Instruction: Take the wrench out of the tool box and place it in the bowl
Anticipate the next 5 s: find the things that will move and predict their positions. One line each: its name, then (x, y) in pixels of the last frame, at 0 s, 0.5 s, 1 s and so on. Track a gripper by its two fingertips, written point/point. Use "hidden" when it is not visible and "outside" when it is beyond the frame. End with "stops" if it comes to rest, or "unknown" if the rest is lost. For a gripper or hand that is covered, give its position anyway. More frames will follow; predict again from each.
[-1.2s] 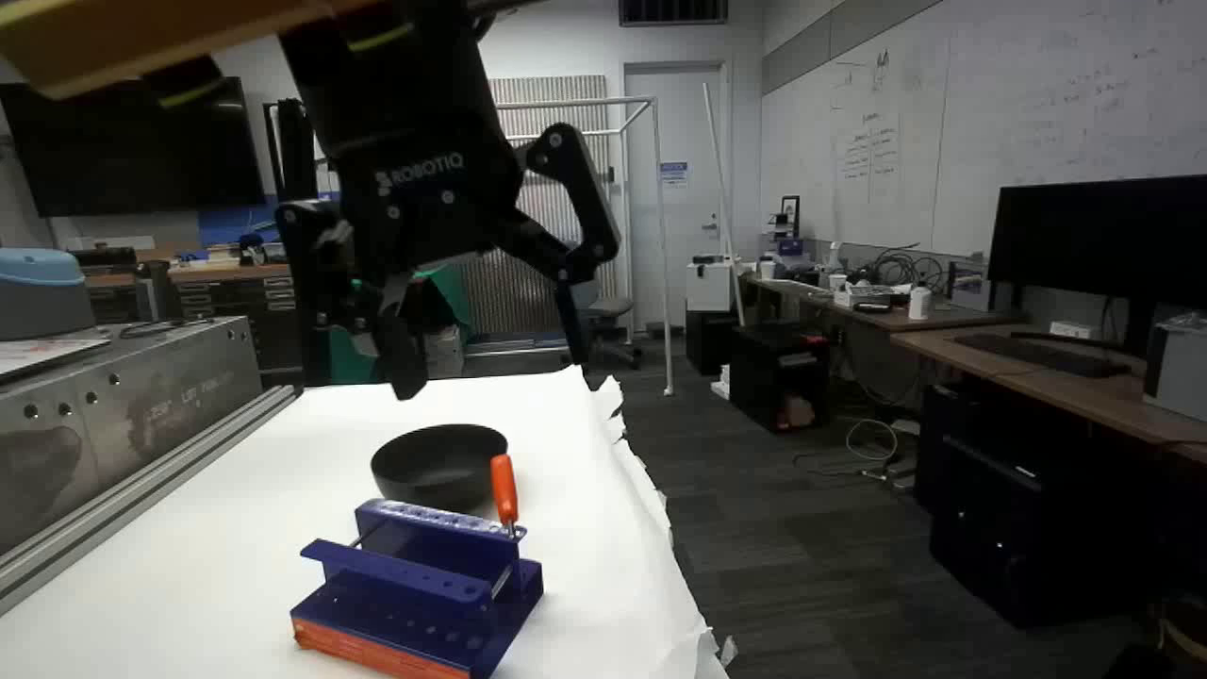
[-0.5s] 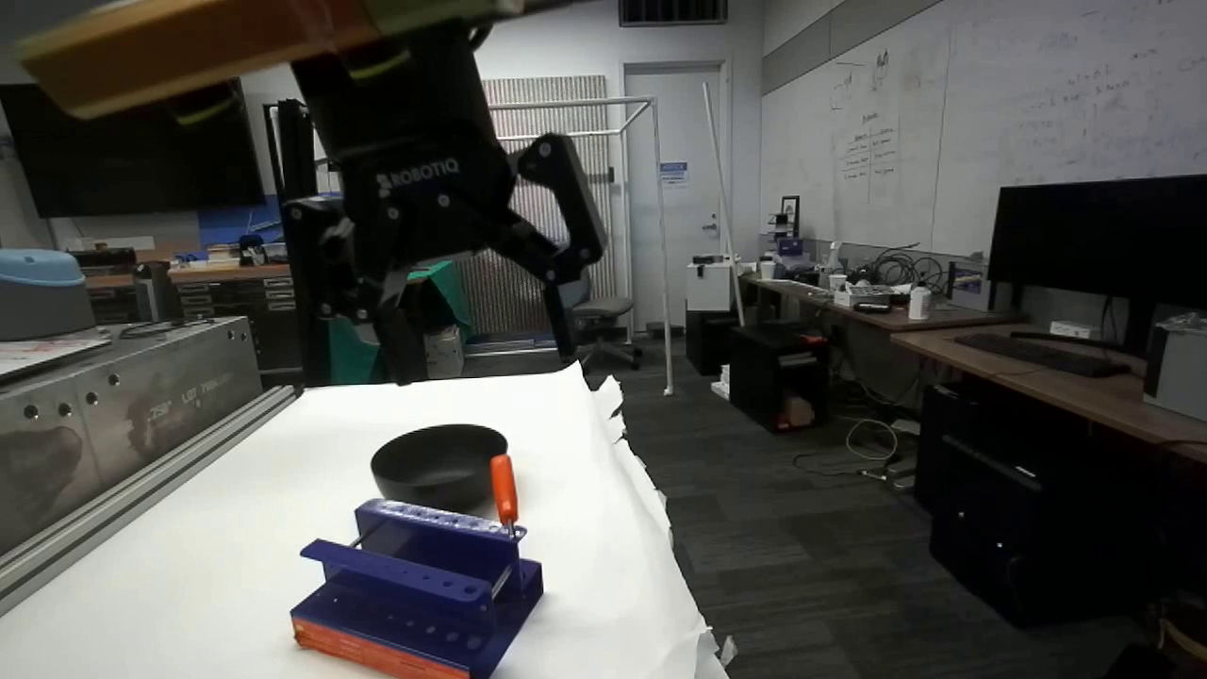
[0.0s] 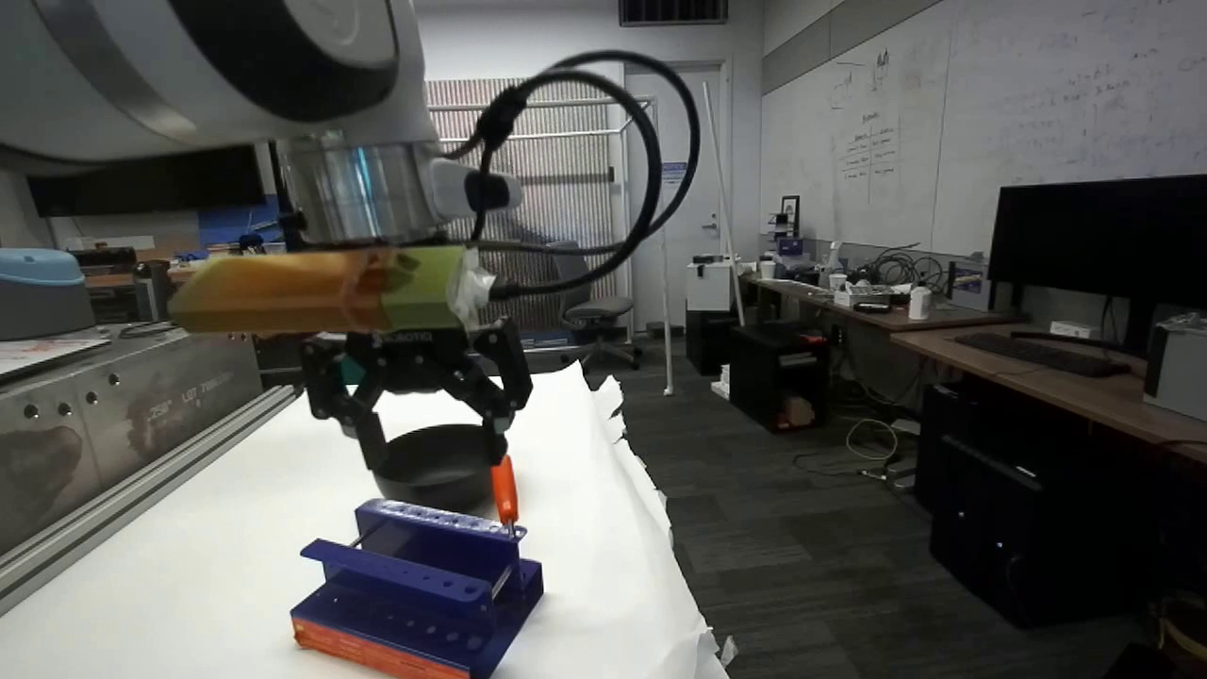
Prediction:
orange-handled T hex wrench: (507, 515) (501, 514) (500, 514) (499, 478) (485, 398) (465, 366) (441, 366) (440, 394) (434, 441) (418, 455) (413, 483)
gripper: (493, 459)/(382, 463) (509, 478)/(412, 493) (519, 505)/(480, 514) (520, 482)/(498, 489) (508, 346)/(488, 352) (470, 404)/(454, 401) (455, 365)/(444, 358) (449, 406)/(441, 396) (429, 459)/(423, 448) (414, 474)/(406, 459) (420, 500)/(398, 457)

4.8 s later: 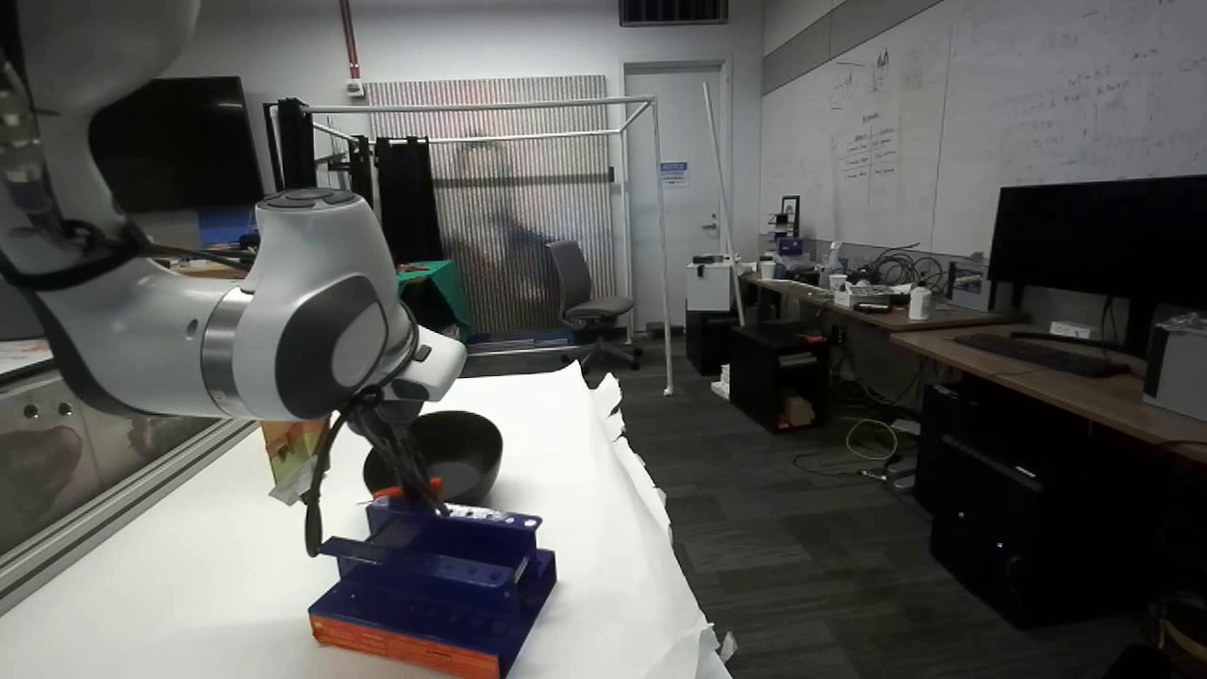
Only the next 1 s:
gripper: (415, 503)/(400, 469) (450, 467)/(412, 429) (430, 389)/(369, 378)

